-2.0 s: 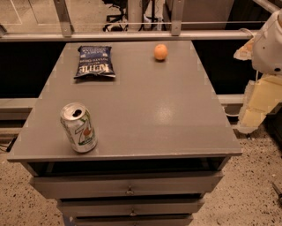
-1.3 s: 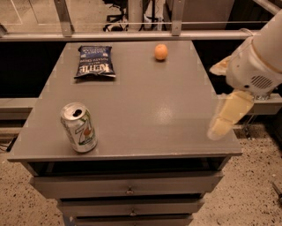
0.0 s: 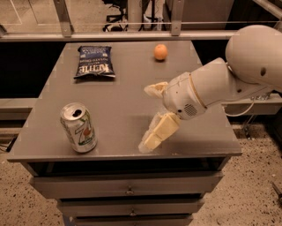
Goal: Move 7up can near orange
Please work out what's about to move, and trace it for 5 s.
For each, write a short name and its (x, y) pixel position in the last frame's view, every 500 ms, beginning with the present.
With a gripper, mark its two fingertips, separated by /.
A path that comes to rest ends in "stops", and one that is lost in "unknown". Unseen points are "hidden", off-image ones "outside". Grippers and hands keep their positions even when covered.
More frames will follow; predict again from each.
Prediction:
7up can: (79, 128) (79, 128) (79, 128) (79, 128) (79, 128) (81, 123) (93, 116) (119, 100) (123, 98) (125, 96) (150, 71)
robot gripper: (143, 150)/(145, 90) (134, 150)/(138, 89) (107, 149)/(115, 89) (88, 156)/(98, 95) (77, 160)/(87, 99) (73, 140)/(83, 105) (83, 128)/(93, 102) (109, 113)/(121, 87) (114, 112)/(125, 85) (115, 110)/(127, 83) (141, 83)/(152, 60)

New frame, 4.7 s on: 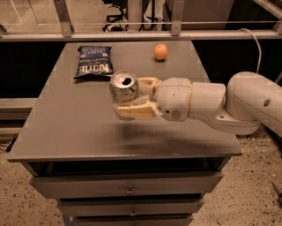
7up can: (125, 95) (163, 59) (184, 37) (192, 28) (189, 30) (186, 35) (182, 38) (183, 43) (182, 45) stops
robot gripper: (115, 110)/(127, 83) (153, 70)/(165, 48) (174, 46)/(187, 29) (181, 35)/(195, 22) (179, 35)/(192, 24) (176, 40)/(188, 29) (172, 42)/(184, 32) (173, 45)/(185, 33) (171, 52)/(191, 31) (176, 53)/(200, 30) (192, 54)/(215, 26)

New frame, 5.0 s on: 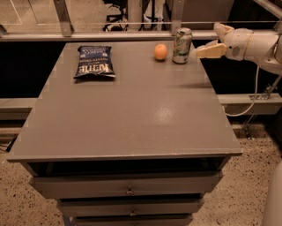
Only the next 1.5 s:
robot gripper: (192, 54)/(215, 26) (191, 54)/(213, 25) (195, 54)/(215, 21) (200, 54)/(218, 18)

